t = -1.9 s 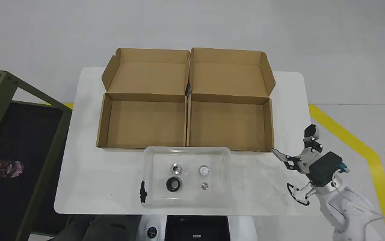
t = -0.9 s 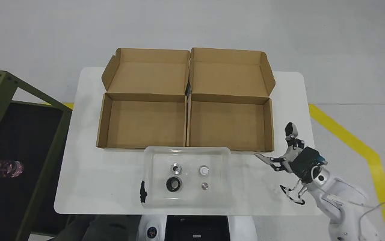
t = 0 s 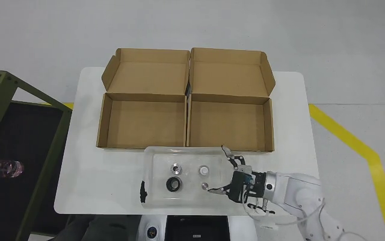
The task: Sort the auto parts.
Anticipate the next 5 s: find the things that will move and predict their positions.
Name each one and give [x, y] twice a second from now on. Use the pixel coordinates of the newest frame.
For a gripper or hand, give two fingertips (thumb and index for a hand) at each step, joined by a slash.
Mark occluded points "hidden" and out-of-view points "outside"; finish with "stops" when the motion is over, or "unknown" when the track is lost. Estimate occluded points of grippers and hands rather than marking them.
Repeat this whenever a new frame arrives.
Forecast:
small white bottle: [204, 171] [204, 171] [204, 171] [204, 171] [202, 171] [198, 172] [193, 168] [199, 150] [207, 132] [207, 121] [207, 116]
robot's right gripper: [208, 193]/[219, 148] [199, 196]/[206, 151] [197, 196]/[202, 153] [195, 186]/[198, 158] [194, 176]/[196, 164] [191, 177]/[192, 165] [185, 176]/[187, 162] [189, 161]/[192, 146] [199, 137]/[203, 123] [200, 121]/[205, 109] [199, 108]/[204, 98]

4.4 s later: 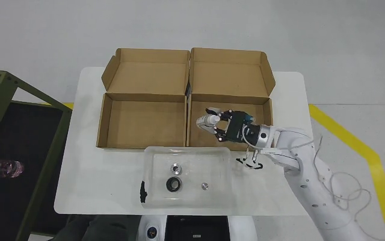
small white bottle: [208, 122] [207, 117] [206, 112] stops
robot's right gripper: [200, 125]/[205, 112] [199, 110]/[204, 99] [198, 107]/[204, 98] [198, 108]/[204, 99] [197, 110]/[206, 95] [204, 107]/[214, 88] [203, 146]/[214, 110] [200, 179]/[203, 144] [200, 195]/[199, 165] [204, 194]/[202, 172] [205, 192]/[202, 173]

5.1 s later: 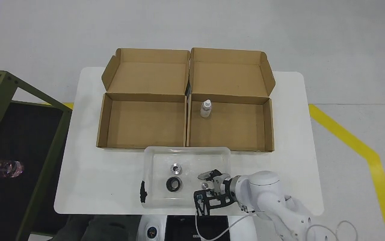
small metal fitting: [205, 186] [201, 183] [197, 181] [193, 176] [194, 162] [194, 148] [195, 137] [206, 126] hidden hidden hidden
robot's right gripper: [205, 191]/[201, 173] [203, 189]/[200, 178] [196, 186]/[195, 181] [188, 178]/[188, 172] [181, 169]/[181, 162] [186, 150]/[187, 143] [191, 140]/[192, 133] [200, 130]/[202, 124] [211, 121]/[212, 116] [215, 119]/[217, 114] [215, 119]/[217, 113]

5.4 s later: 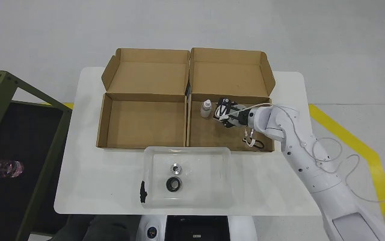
hollow metal cylinder: [176, 169] [176, 169] [176, 169] [176, 169] [176, 169] [176, 169] [176, 169] [176, 169] hidden hidden [168, 168]
robot's right gripper: [213, 120]/[218, 105] [211, 130]/[220, 103] [201, 161]/[211, 116] [186, 184]/[193, 138] [179, 193]/[182, 148] [172, 194]/[174, 155] [178, 176]/[181, 155] [179, 176]/[181, 156] [173, 178]/[174, 158] [171, 173]/[172, 162] [165, 175]/[166, 163]

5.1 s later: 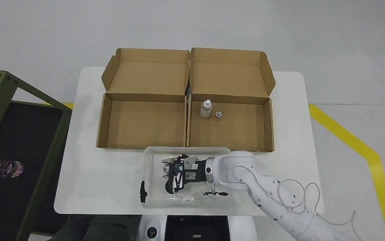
hollow metal cylinder: [168, 168] [176, 150] [183, 131] [182, 121] [175, 115] [171, 112] hidden hidden hidden hidden hidden
human hand: outside outside outside outside outside outside [41, 233]/[69, 231] [45, 228]/[71, 227] [48, 228]/[74, 227] [49, 229]/[75, 228] outside
robot's right gripper: [164, 176]/[164, 163] [163, 166]/[164, 152] [175, 141]/[178, 126] [177, 123]/[182, 110] [168, 116]/[173, 105] [164, 116]/[169, 106] [161, 117]/[165, 107] [162, 117]/[166, 107] [162, 118]/[167, 108] [162, 120]/[168, 105] [150, 120]/[156, 102]

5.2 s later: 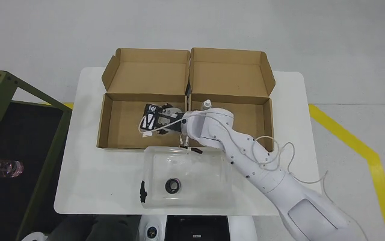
black bearing ring: [173, 186] [173, 186] [173, 186] [173, 186] [172, 186] [170, 185] [168, 185] [163, 182] [162, 174] [161, 166] [159, 160]
robot's right gripper: [147, 126]/[152, 106] [144, 153]/[146, 130] [155, 173]/[156, 148] [163, 195]/[161, 168] [170, 201]/[167, 173] [171, 197]/[169, 171] [168, 195]/[165, 175] [163, 191]/[160, 173] [161, 185]/[159, 166] [158, 178]/[157, 157] [156, 167]/[157, 147]

